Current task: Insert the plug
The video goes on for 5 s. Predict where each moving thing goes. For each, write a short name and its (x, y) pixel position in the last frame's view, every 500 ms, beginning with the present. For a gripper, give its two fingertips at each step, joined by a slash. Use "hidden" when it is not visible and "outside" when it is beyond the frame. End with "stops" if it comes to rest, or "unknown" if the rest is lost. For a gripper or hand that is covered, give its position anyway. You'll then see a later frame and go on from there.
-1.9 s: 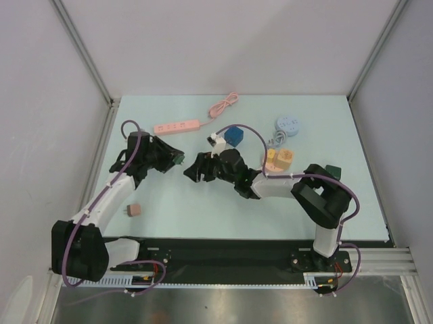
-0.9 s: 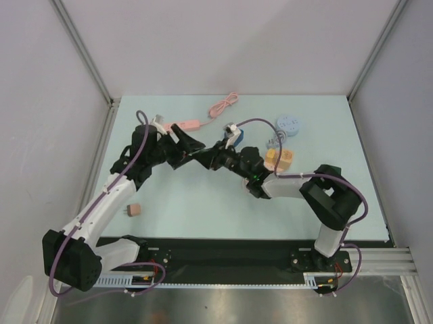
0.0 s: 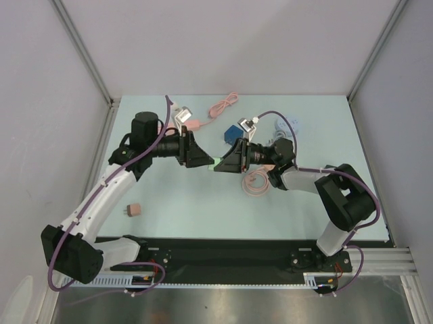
green plug: (214, 164) (214, 165) (214, 167) (210, 157) (194, 133) (171, 112) (162, 115) (158, 115) (162, 122) stops
robot's left gripper: (209, 156)/(215, 161) (212, 159)/(216, 164) (215, 164)/(216, 165) (214, 154)/(217, 155) (182, 124)/(187, 123) (157, 108)/(162, 111) (156, 107)/(161, 108) (154, 119)/(159, 117) (162, 124)/(166, 123) stops
robot's right gripper: (214, 168)/(213, 166) (213, 169)/(212, 168) (213, 171)/(212, 169) (216, 160)/(215, 157) (222, 151)/(222, 151) (230, 151)/(236, 148) (222, 143)/(230, 143) (222, 151)/(230, 151) stops

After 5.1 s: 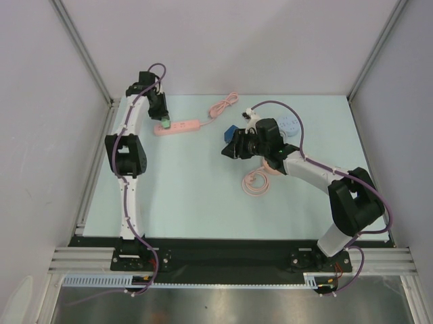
robot's left gripper: (165, 120)/(169, 119) (166, 118)/(170, 118) (166, 120)/(171, 120) (166, 121)/(171, 120) (167, 132)/(176, 131) (169, 143)/(181, 141) (158, 116)/(171, 114) (163, 122)/(174, 121) (163, 122)/(171, 121) (164, 123)/(169, 123) (165, 125)/(170, 124)
robot's right gripper: (222, 152)/(229, 151) (223, 155)/(230, 154) (224, 154)/(231, 154) (225, 153)/(232, 153) (227, 152)/(233, 152) (229, 150)/(235, 150) stops

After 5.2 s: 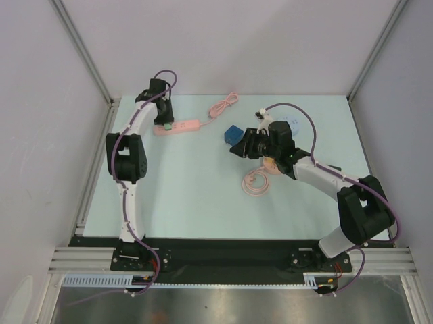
pink plug: hidden (133, 210) (133, 210) (134, 210) (133, 212) (133, 213) (134, 211) (146, 205) (160, 191) (170, 180) (173, 177)
robot's left gripper: (164, 125)/(171, 124) (154, 129)/(169, 127) (130, 178)/(148, 166) (131, 215)/(142, 196) (133, 223)/(137, 204) (130, 225)/(133, 206) (128, 214)/(130, 205) (134, 211)/(137, 202) (156, 189)/(158, 180) (166, 184)/(168, 175) (170, 181)/(172, 171)
robot's right gripper: (231, 149)/(237, 149) (233, 147)/(239, 147) (234, 147)/(240, 146) (233, 147)/(239, 147) (233, 147)/(239, 147) (233, 147)/(239, 147) (232, 147)/(239, 147) (225, 156)/(233, 154) (196, 179)/(206, 176) (177, 180)/(186, 176) (170, 177)/(178, 173)

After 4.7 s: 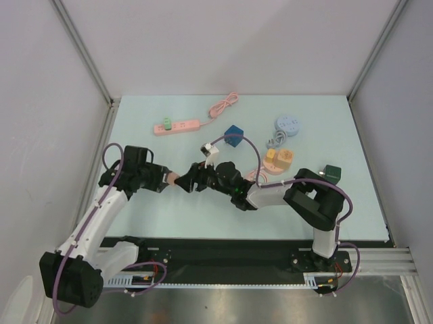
pink plug: (173, 178) (173, 176) (207, 155) (279, 109) (295, 131) (296, 136) (285, 137) (273, 135) (289, 125) (292, 118) (294, 118)
round light blue power strip: (287, 126) (287, 126) (287, 126) (287, 126) (287, 126) (287, 126) (286, 125) hidden (274, 125) stops
round pink power strip with yellow plugs: (276, 163) (276, 163) (276, 163) (276, 163) (276, 163) (277, 163) (275, 170) stops
robot's left gripper: (167, 182)/(170, 172) (172, 180)/(174, 171) (175, 170)/(191, 156) (202, 167)/(219, 166) (225, 167)/(238, 167) (251, 175)/(258, 176) (252, 194)/(265, 196) (237, 142)/(251, 144) (251, 125)/(263, 126) (255, 130)/(265, 129) (261, 129)/(264, 128)
robot's right gripper: (175, 180)/(185, 176) (172, 175)/(175, 174) (207, 153)/(211, 152) (279, 106)/(285, 106) (291, 130)/(296, 130) (294, 130)/(299, 131) (283, 135)/(288, 136) (265, 137)/(270, 138) (290, 119)/(295, 120) (291, 115)/(296, 117) (294, 113)/(299, 115)

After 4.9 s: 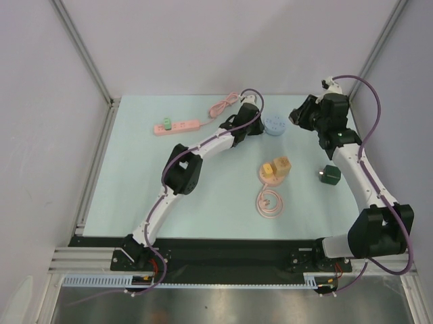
pink plug: (294, 118) (294, 118) (271, 135) (242, 157) (235, 155) (229, 164) (227, 171) stops
round light blue power strip: (274, 124) (269, 138) (237, 165) (230, 176) stops
robot's left gripper: (261, 128)/(263, 128) (255, 137)/(258, 137) (221, 171)/(225, 171) (204, 180)/(220, 176) (194, 179)/(206, 176) (188, 186)/(199, 181) (183, 184)/(195, 179) stops
robot's right gripper: (293, 114)/(298, 115) (295, 113)/(300, 115) (272, 131)/(278, 132) (236, 156)/(242, 155) (228, 152)/(232, 150) (225, 166)/(231, 165) (223, 174)/(228, 174) stops

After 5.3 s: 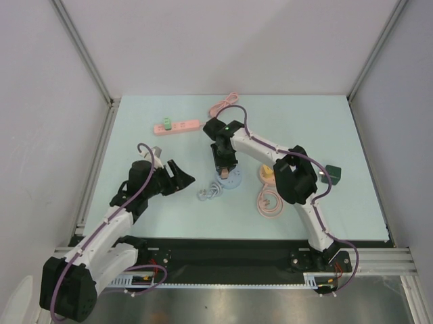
blue cube adapter: hidden hidden (227, 141) (227, 141) (227, 141) (228, 143) (232, 138) (232, 139) (233, 148) (238, 154) (242, 159)
robot's left gripper: (181, 183)/(193, 178) (178, 171)/(193, 167) (199, 139)/(216, 141) (217, 134)/(233, 140) (218, 136)/(234, 142) (221, 139)/(233, 143) (227, 135)/(239, 136) (228, 143)/(238, 143) (228, 145)/(236, 145) (217, 145)/(228, 144) (204, 177)/(208, 177)
robot's right gripper: (222, 173)/(227, 172) (221, 145)/(234, 145) (253, 139)/(274, 141) (264, 133)/(285, 136) (267, 129)/(288, 133) (269, 129)/(290, 133) (250, 139)/(267, 130) (230, 150)/(244, 130) (227, 155)/(238, 136) (231, 157)/(238, 143) (247, 170)/(251, 157)

